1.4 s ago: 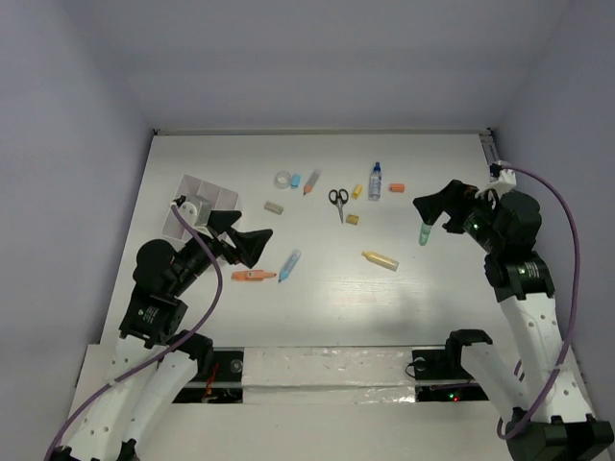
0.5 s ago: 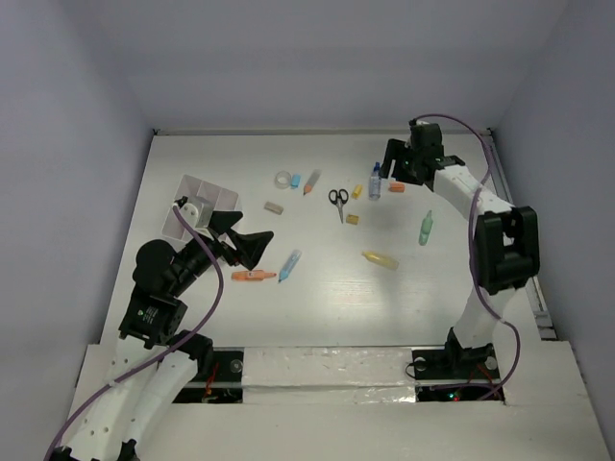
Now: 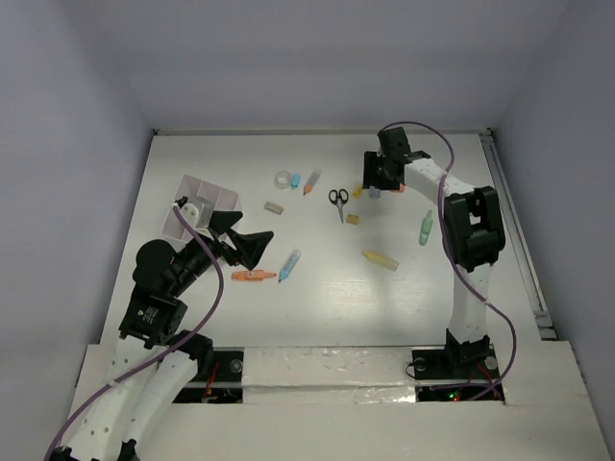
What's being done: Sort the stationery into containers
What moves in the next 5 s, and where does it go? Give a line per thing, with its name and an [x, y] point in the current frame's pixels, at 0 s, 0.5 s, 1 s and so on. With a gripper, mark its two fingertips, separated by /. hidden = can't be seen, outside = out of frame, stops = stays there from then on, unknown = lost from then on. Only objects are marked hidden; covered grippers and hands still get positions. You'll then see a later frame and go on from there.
clear spray bottle with blue cap: [375, 181] [360, 190] [345, 199] [331, 209] [322, 219] [317, 226] [317, 227] [313, 219] [293, 197] hidden hidden
robot's left gripper: [244, 212]/[272, 230] [246, 212]/[273, 230] [253, 210]/[280, 222] [276, 211]/[295, 212] [307, 221]/[321, 222] [315, 218]/[320, 219] [318, 222]/[324, 223] [321, 218]/[326, 218] [264, 172]/[271, 170] [183, 165]/[190, 161] [166, 168]/[174, 164]
robot's right gripper: [366, 185]/[384, 187] [371, 189]/[381, 190] [371, 188]/[381, 188] [335, 235]/[341, 230] [325, 244]/[331, 239] [320, 251]/[325, 246] [320, 252]/[325, 246] [321, 246]/[327, 240] [328, 242]/[341, 231] [339, 238]/[354, 228] [340, 238]/[355, 228]

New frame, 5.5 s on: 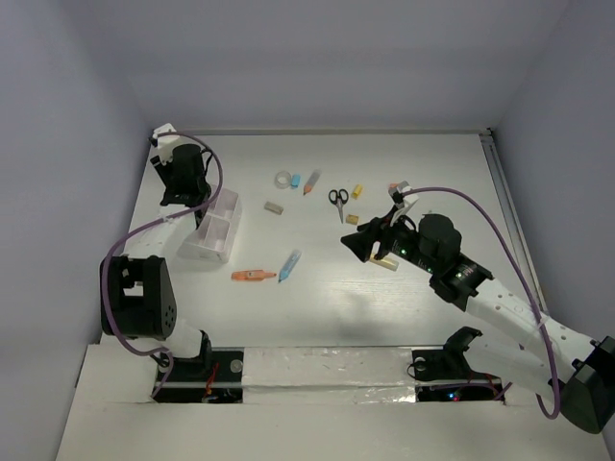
black-handled scissors: [339, 204] [339, 204] [339, 204] [339, 204] [339, 204] [339, 204] [338, 203] [334, 195] [310, 223] [304, 234] [302, 244]
robot's left gripper: [168, 172]/[175, 168] [163, 176]/[186, 164] [179, 136]/[208, 123] [230, 197]/[256, 204] [250, 215]/[274, 228] [246, 215]/[272, 226] [247, 215]/[273, 226] [248, 215]/[272, 222] [274, 218]/[290, 220] [288, 220]/[298, 221] [298, 218]/[300, 219]
robot's right gripper: [341, 237]/[356, 227] [342, 235]/[358, 226] [342, 235]/[356, 231] [341, 196]/[346, 195] [345, 183]/[350, 182] [345, 191]/[349, 190] [346, 191]/[346, 191] [342, 188]/[342, 188] [315, 202]/[315, 202] [308, 213]/[308, 213] [302, 226]/[302, 226]

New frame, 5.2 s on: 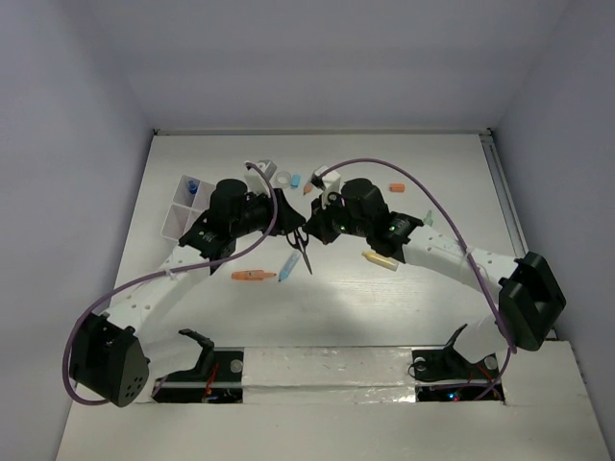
black-handled scissors: [302, 249] [302, 248] [276, 234] [236, 214] hidden hidden hidden hidden hidden hidden hidden
robot's left gripper: [298, 219]/[303, 220] [295, 226]/[303, 227] [303, 225]/[303, 225] [255, 199]/[255, 199] [168, 171]/[169, 171] [163, 180]/[164, 180] [162, 191]/[175, 188] [156, 180]/[190, 170] [215, 201]/[244, 207] [233, 218]/[262, 226] [228, 217]/[259, 227]
robot's right gripper: [303, 227]/[303, 227] [304, 225]/[304, 225] [306, 222]/[307, 222] [322, 227]/[337, 218] [336, 228]/[351, 221] [340, 227]/[355, 221] [345, 221]/[362, 215] [343, 225]/[359, 219] [332, 231]/[346, 226] [292, 213]/[302, 208] [269, 206]/[283, 195]

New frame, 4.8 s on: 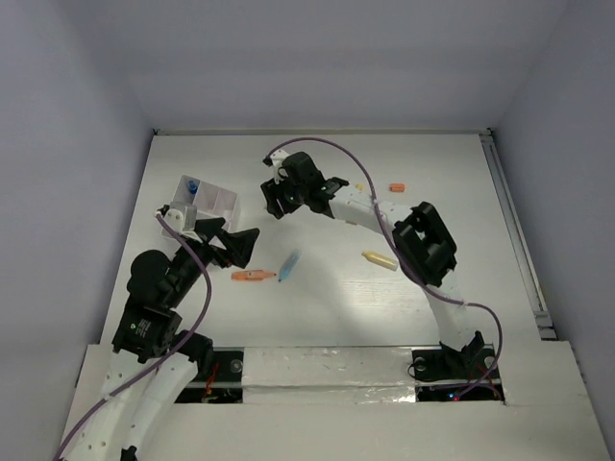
grey eraser: [274, 207] [274, 207] [272, 202] [237, 195] [209, 188] [206, 191] [208, 206] stops
robot's right gripper: [268, 209]/[283, 198] [271, 210]/[283, 200] [275, 205]/[276, 204] [226, 181]/[228, 180] [208, 189]/[211, 189] [205, 189]/[209, 189] [199, 194]/[208, 193] [274, 176]/[284, 176] [336, 202]/[359, 201] [348, 214]/[364, 214] [347, 213]/[357, 213]

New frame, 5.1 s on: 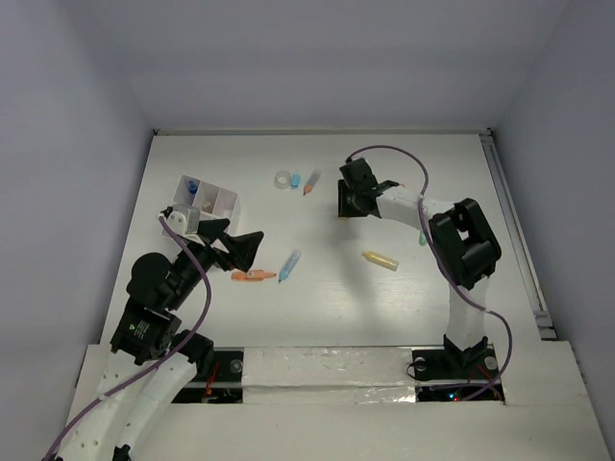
small tan eraser: [346, 214] [280, 204] [213, 193] [209, 207] stops
clear tape roll: [283, 180] [283, 180] [283, 180] [283, 180] [283, 180] [283, 180] [283, 180] [283, 180] [283, 180] [272, 188] [247, 190]
robot's right gripper: [340, 211]/[350, 211] [230, 189]/[237, 186] [198, 192]/[205, 189] [194, 193]/[207, 188] [225, 204]/[236, 200] [316, 182]/[328, 181] [298, 162]/[301, 162] [269, 177]/[279, 174] [269, 185]/[280, 182] [270, 189]/[271, 188] [220, 193]/[221, 193]

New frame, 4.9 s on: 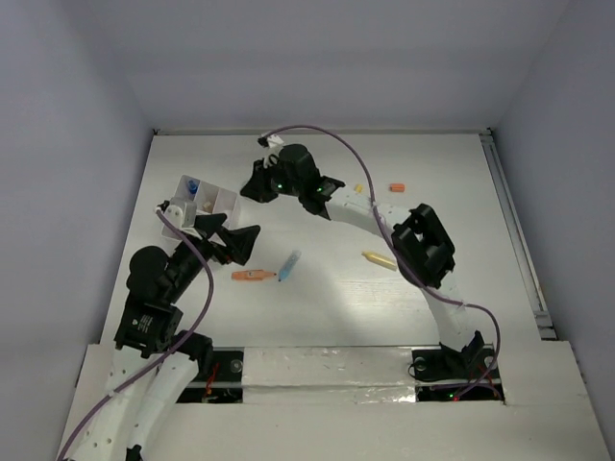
robot's right gripper: [240, 192]/[242, 191] [196, 229]/[197, 228] [184, 220]/[185, 219] [185, 228]/[188, 225] [190, 236]/[195, 232] [195, 229]/[202, 222] [292, 174]/[297, 173] [377, 179]/[390, 180] [381, 210]/[399, 211] [372, 252]/[399, 246] [374, 258]/[383, 255]

